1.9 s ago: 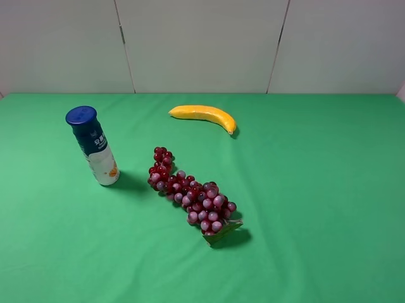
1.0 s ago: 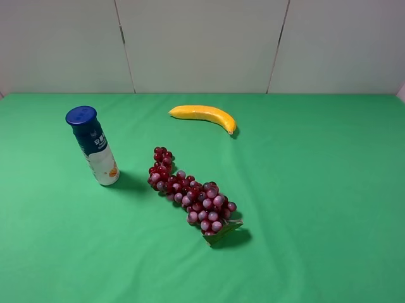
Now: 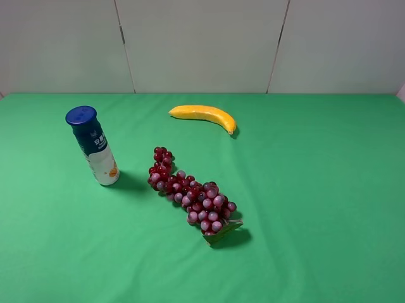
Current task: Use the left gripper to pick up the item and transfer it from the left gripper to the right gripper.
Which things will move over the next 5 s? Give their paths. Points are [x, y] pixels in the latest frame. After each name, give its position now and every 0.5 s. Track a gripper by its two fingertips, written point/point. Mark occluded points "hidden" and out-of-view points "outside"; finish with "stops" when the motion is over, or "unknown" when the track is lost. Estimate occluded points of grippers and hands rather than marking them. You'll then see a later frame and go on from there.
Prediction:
blue and white drink bottle: [94, 146] [94, 146] [94, 146] [94, 146] [94, 146] [94, 146] [95, 144] [99, 129] [104, 115] [121, 93] [164, 90]
left gripper: outside outside outside [42, 122]/[97, 123] [61, 133]/[113, 141] [66, 135]/[116, 146] [72, 137]/[114, 147] [78, 123]/[114, 130] [83, 108]/[114, 114] [101, 87]/[129, 88] [144, 85]/[174, 84]

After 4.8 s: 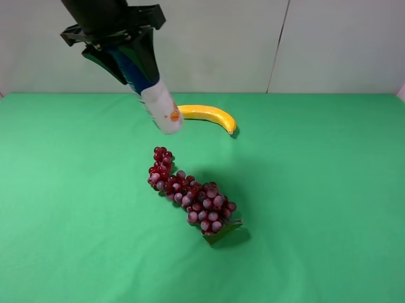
blue and white drink bottle: [146, 88] [201, 94] [237, 86] [262, 81] [262, 84] [260, 87] [256, 91] [252, 94] [257, 92] stops
left gripper: [127, 83]/[156, 81] [181, 88]/[212, 89] [214, 81]/[247, 78] [238, 77]/[273, 71] [238, 79]/[273, 74] [235, 83]/[269, 77] [232, 87]/[263, 80] [228, 93]/[257, 84] [236, 93]/[265, 81] stops
right gripper: outside outside outside [385, 134]/[397, 86] [329, 125]/[369, 78] [292, 127]/[338, 78] [265, 133]/[305, 82] [244, 136]/[280, 84] [238, 139]/[274, 87] [236, 137]/[271, 89] [239, 133]/[268, 93]

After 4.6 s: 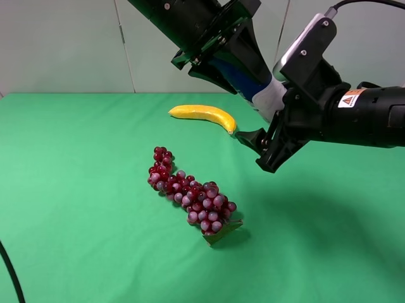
blue and white drink bottle: [258, 91] [257, 92] [255, 94] [254, 96] stops
left gripper: [238, 92]/[268, 80] [236, 94]/[266, 82] [235, 96]/[265, 85] [230, 93]/[270, 78] [222, 91]/[260, 76] [204, 80]/[244, 65] [179, 60]/[225, 42] [153, 39]/[206, 20] outside outside outside
right gripper: [237, 136]/[270, 90] [239, 132]/[267, 95] [242, 128]/[265, 100] [243, 131]/[263, 107] [243, 133]/[263, 108] stops

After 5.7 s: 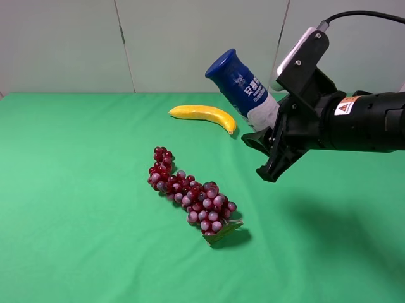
blue and white drink bottle: [254, 102] [255, 106] [256, 111] [270, 116] [292, 123] [310, 126] [314, 132] [311, 142] [307, 154] [302, 165] [301, 167]
right gripper: [242, 139]/[263, 114] [242, 143]/[263, 119] [242, 147]/[263, 123] [253, 151]/[275, 128] [272, 155]/[295, 134] [290, 155]/[313, 137] [298, 159]/[323, 143] [298, 167]/[327, 152] [293, 176]/[327, 161] [289, 184]/[327, 170] [289, 182]/[329, 168]

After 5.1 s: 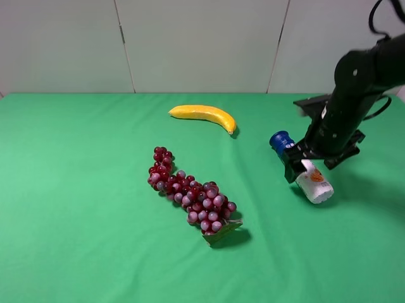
right gripper: [289, 181]/[330, 167] [313, 149]/[362, 136] [355, 110]/[392, 98] outside outside outside outside outside outside outside outside

